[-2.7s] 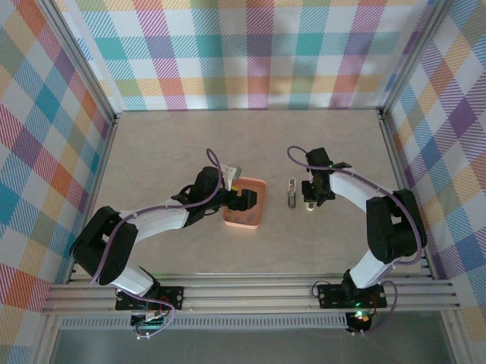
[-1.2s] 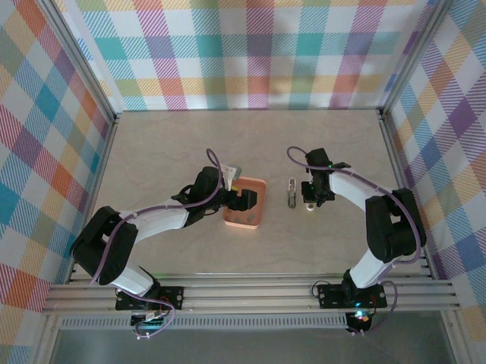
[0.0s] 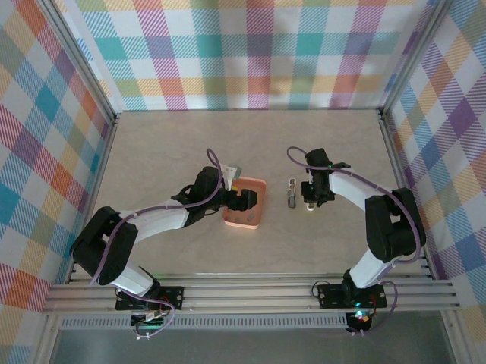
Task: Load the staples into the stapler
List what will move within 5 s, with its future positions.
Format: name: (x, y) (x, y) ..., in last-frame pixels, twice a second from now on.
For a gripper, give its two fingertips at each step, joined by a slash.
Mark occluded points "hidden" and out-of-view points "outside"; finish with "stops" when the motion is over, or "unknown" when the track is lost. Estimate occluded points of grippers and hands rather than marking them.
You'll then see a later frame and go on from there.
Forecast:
robot's left gripper: (239, 191)/(256, 196) (239, 191)/(256, 196) (239, 191)/(256, 197) (246, 183)/(263, 189) (263, 168)/(280, 174) (285, 173)/(299, 178) (290, 178)/(299, 180) (295, 178)/(302, 179) stops
robot's right gripper: (309, 198)/(314, 198) (310, 192)/(316, 192) (312, 198)/(317, 200) (311, 200)/(316, 201) (312, 194)/(317, 196) (300, 203)/(305, 205) (296, 206)/(301, 209) (293, 207)/(297, 210) (292, 207)/(296, 210) stops

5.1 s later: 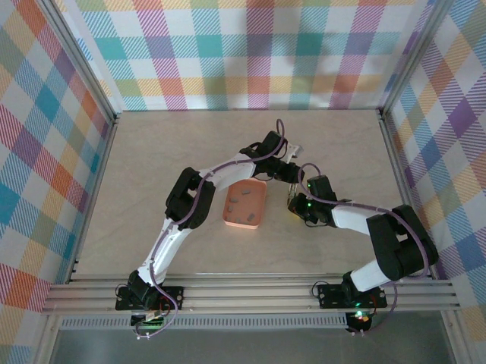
robot's left gripper: (298, 179)/(304, 180) (301, 182)/(303, 182) (295, 190)/(297, 191) (289, 190)/(292, 191) (284, 188)/(288, 189) (284, 188)/(288, 189) (286, 185)/(289, 186) (290, 175)/(298, 176) (302, 169)/(311, 170) (309, 172)/(317, 172) (312, 176)/(320, 177)
robot's right gripper: (290, 207)/(293, 209) (290, 207)/(293, 208) (293, 201)/(297, 203) (293, 199)/(298, 202) (293, 194)/(298, 197) (293, 196)/(297, 199) (292, 199)/(296, 202) (296, 198)/(301, 201) (315, 201)/(319, 205) (313, 205)/(317, 209) (312, 205)/(316, 208)

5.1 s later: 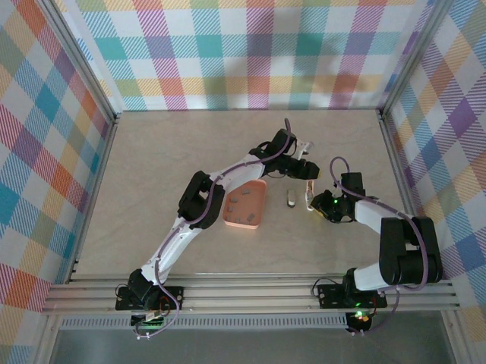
robot's left gripper: (313, 176)/(320, 177) (315, 184)/(320, 184) (316, 189)/(320, 190) (311, 193)/(314, 194) (309, 194)/(312, 195) stops

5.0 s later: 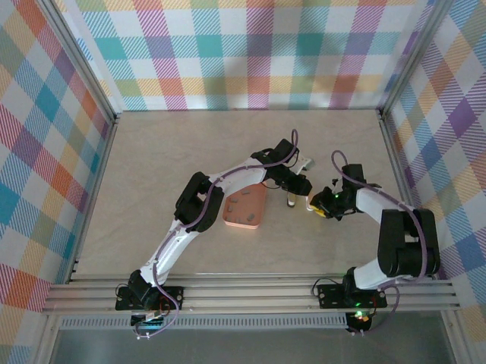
beige mini stapler: (291, 199) (291, 199) (291, 199) (290, 199) (283, 199) (277, 199) stops
pink mini stapler: (310, 201) (310, 201) (310, 201) (308, 201) (298, 200) (288, 200) (292, 199) stops
robot's left gripper: (307, 193)/(310, 195) (306, 191)/(313, 193) (283, 173)/(295, 175) (260, 177)/(273, 179) (260, 176)/(273, 178) (253, 177)/(266, 178) (234, 171)/(249, 171) (180, 164)/(207, 161) (133, 193)/(161, 183) (154, 190)/(180, 188) (145, 182)/(171, 176)
robot's right gripper: (311, 206)/(315, 210) (315, 201)/(321, 205) (312, 194)/(322, 198) (308, 198)/(315, 200) (299, 197)/(304, 197) (284, 196)/(289, 196) (291, 197)/(296, 197) (296, 191)/(310, 192) (329, 181)/(356, 186) (329, 183)/(355, 186) (319, 172)/(343, 171)

